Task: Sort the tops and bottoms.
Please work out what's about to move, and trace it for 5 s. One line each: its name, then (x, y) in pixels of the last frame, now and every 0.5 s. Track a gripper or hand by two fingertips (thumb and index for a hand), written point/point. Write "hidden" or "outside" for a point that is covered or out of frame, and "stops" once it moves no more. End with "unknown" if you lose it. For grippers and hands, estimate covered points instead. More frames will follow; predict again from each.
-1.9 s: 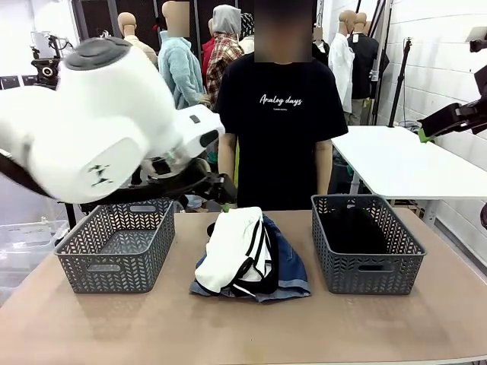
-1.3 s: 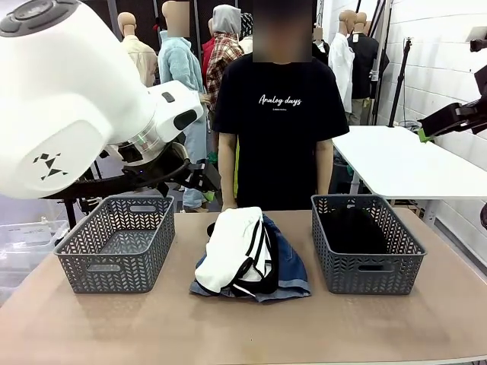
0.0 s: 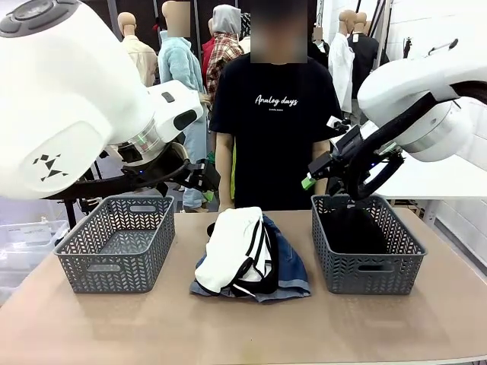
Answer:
white shorts with black trim: (234, 252) (234, 252) (234, 252) (234, 252) (233, 253) (233, 254) (232, 254) (231, 251) (233, 237) (235, 217) (236, 208)
robot's right gripper: (328, 196)/(304, 188) (289, 214)/(267, 208) (270, 215)/(249, 215) (264, 216)/(243, 219) (258, 222)/(237, 225) (254, 225)/(236, 228) (248, 230)/(241, 231) (242, 223)/(240, 224) (241, 190)/(239, 191) (243, 169)/(242, 169) (243, 162)/(241, 162)

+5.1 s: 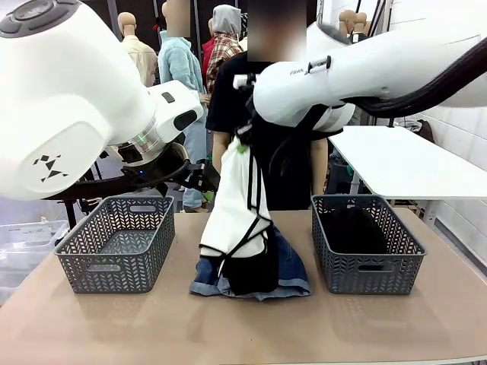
white shorts with black trim: (237, 206) (239, 162) (237, 148) (237, 149) (237, 149) (237, 149) (237, 149) (268, 134) (299, 118) (333, 132) (362, 181)
hand on the right: outside outside outside outside (332, 196)/(337, 204) (362, 117)/(368, 123) (363, 134)/(371, 150) (363, 136)/(370, 152) (364, 137)/(370, 154) (364, 141)/(371, 158) (365, 146)/(372, 163)
robot's right gripper: (242, 148)/(240, 149) (237, 92)/(236, 92) (237, 91)/(235, 92) (236, 91)/(234, 92) (236, 91)/(234, 92) (236, 91)/(234, 92) (236, 91)/(234, 92) (236, 91)/(234, 92) (268, 68)/(266, 69) (358, 62)/(355, 62) (376, 111)/(373, 111)

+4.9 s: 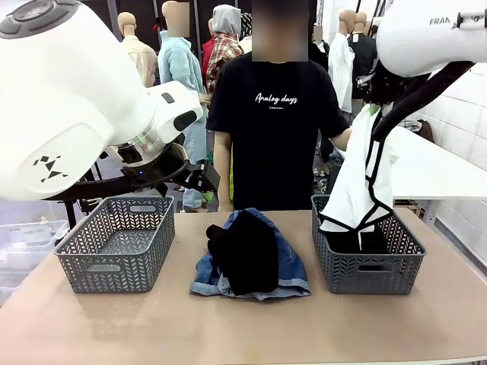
white shorts with black trim: (361, 178) (366, 195) (371, 212) (360, 229) (357, 234) stops
hand on the left: (229, 216)/(225, 225) (229, 214)/(225, 222) (230, 211)/(224, 218) (231, 209)/(226, 214) (232, 209)/(227, 214) (231, 215)/(228, 222) stops
robot's right gripper: (376, 111)/(374, 111) (372, 100)/(370, 100) (393, 158)/(390, 157) (365, 208)/(363, 207) (367, 231)/(365, 231) (369, 226)/(354, 225) (375, 208)/(343, 206) (376, 208)/(343, 206) (376, 208)/(343, 206) (376, 208)/(343, 206) (370, 203)/(337, 202)

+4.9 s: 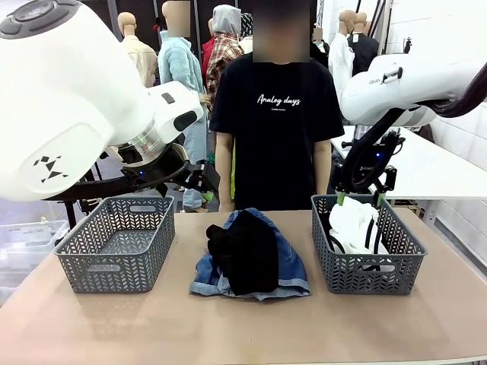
robot's left gripper: (209, 195)/(167, 191) (209, 195)/(167, 191) (209, 195)/(167, 191) (209, 195)/(167, 191) (209, 195)/(167, 191) (207, 185)/(165, 182) (192, 158)/(151, 158) (205, 182)/(171, 185) (220, 194)/(188, 198) (236, 214)/(205, 217) (251, 237)/(221, 238)
robot's right gripper: (374, 206)/(340, 205) (358, 182)/(331, 187) (334, 156)/(316, 164) (329, 147)/(311, 156) (333, 152)/(316, 160) stops

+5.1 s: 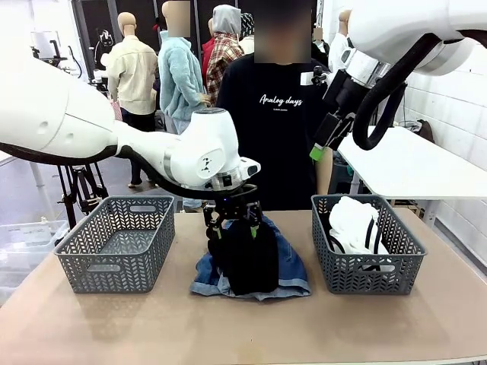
black buttoned shirt: (246, 252) (246, 252) (246, 252) (246, 253) (246, 253) (241, 246) (221, 225) (215, 226) (222, 201) (223, 182) (216, 182)
robot's left gripper: (252, 237)/(222, 237) (259, 238)/(230, 239) (259, 240)/(230, 242) (250, 246)/(235, 246) (247, 246)/(242, 247) (245, 232)/(241, 232) (223, 162)/(217, 162) (224, 165)/(219, 165) (222, 126)/(216, 125) (224, 98)/(218, 96) (225, 100)/(220, 98)

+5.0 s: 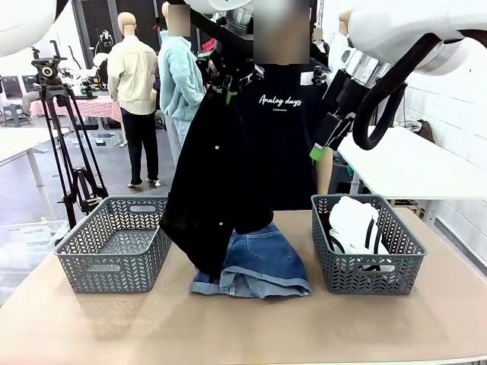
black buttoned shirt: (216, 182) (216, 182) (216, 182) (216, 182) (216, 182) (216, 182) (216, 182) (216, 182) (216, 182) (232, 174) (272, 152)
hand on the right: outside outside outside (341, 148)/(349, 151) (343, 148)/(353, 156) (342, 149)/(351, 163) (340, 150)/(348, 164) (341, 150)/(349, 164) stops
robot's left gripper: (225, 100)/(220, 98) (225, 100)/(220, 98) (225, 100)/(220, 98) (225, 100)/(220, 98) (225, 100)/(220, 98) (225, 100)/(220, 98) (225, 100)/(220, 98) (226, 100)/(220, 98) (226, 100)/(220, 98) (257, 86)/(252, 85) (292, 58)/(286, 58)
robot's right gripper: (332, 150)/(314, 158) (332, 150)/(314, 158) (332, 150)/(314, 158) (332, 150)/(314, 158) (332, 150)/(314, 158) (332, 150)/(314, 158) (335, 145)/(317, 154) (387, 145)/(368, 165) (455, 169)/(425, 184) stops

